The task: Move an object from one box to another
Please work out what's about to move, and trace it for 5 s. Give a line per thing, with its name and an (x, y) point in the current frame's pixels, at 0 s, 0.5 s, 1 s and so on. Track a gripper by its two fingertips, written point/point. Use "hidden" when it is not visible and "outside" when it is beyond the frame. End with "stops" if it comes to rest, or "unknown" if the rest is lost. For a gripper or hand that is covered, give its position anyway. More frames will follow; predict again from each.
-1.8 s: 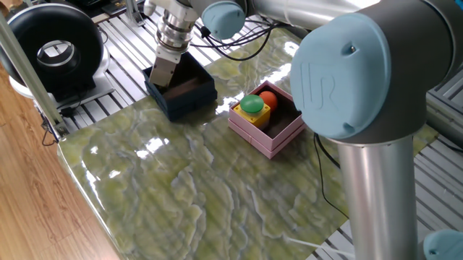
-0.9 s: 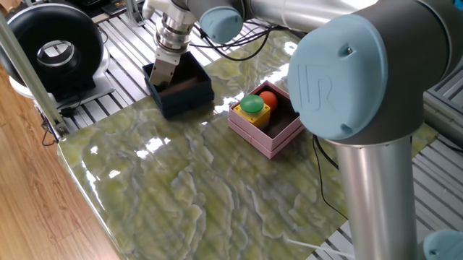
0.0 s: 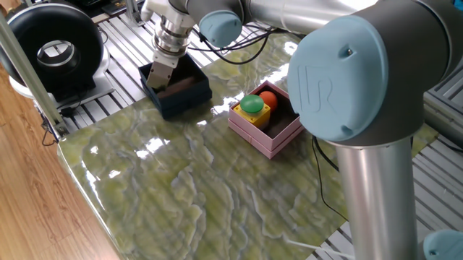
gripper: (151, 89)/(154, 78) (152, 86)/(154, 80) (154, 83)/(155, 82) (156, 83)/(157, 81) (163, 82)/(164, 80) (159, 81)/(163, 72) (153, 82)/(157, 71) (147, 85)/(152, 74) (146, 85)/(152, 75) (145, 87)/(151, 76) (144, 86)/(147, 81)

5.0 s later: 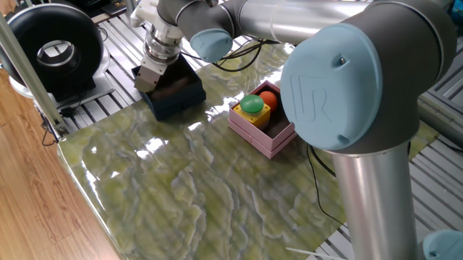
gripper: (144, 87)/(147, 82) (147, 87)/(148, 85) (150, 85)/(151, 83) (163, 76)/(164, 74) (175, 66)/(176, 64) (176, 52)/(177, 50) (176, 47)/(177, 46) (175, 48)/(177, 47) (178, 47)/(179, 45) (181, 49)/(183, 47) (181, 51)/(182, 49)

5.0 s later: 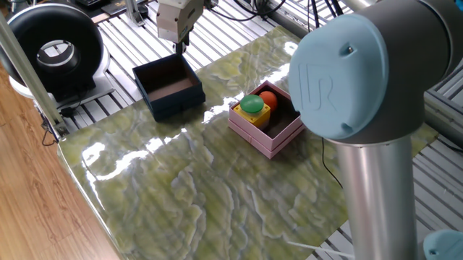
small soccer ball: (179, 48) (180, 49) (180, 49) (188, 52) (202, 57) (216, 61) (214, 60) (221, 61) (257, 78) (274, 90) (275, 101)
gripper: (181, 50)/(182, 49) (182, 52)/(183, 50) (183, 52)/(184, 50) (183, 52)/(185, 51) (198, 56)/(199, 55) (216, 63)/(217, 62) (216, 62)/(217, 61) (224, 63)/(225, 62) (253, 78)/(254, 76) (278, 91)/(279, 89) (280, 103)/(284, 98)

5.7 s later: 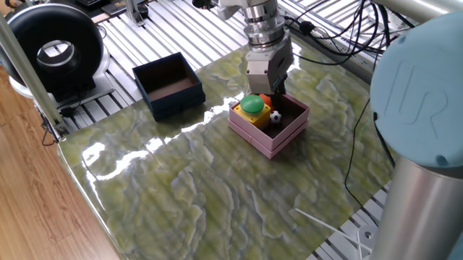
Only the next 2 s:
gripper: (275, 106)/(282, 96) (260, 94)/(268, 84) (234, 62)/(239, 58) (225, 38)/(227, 37) (222, 32)/(224, 31)

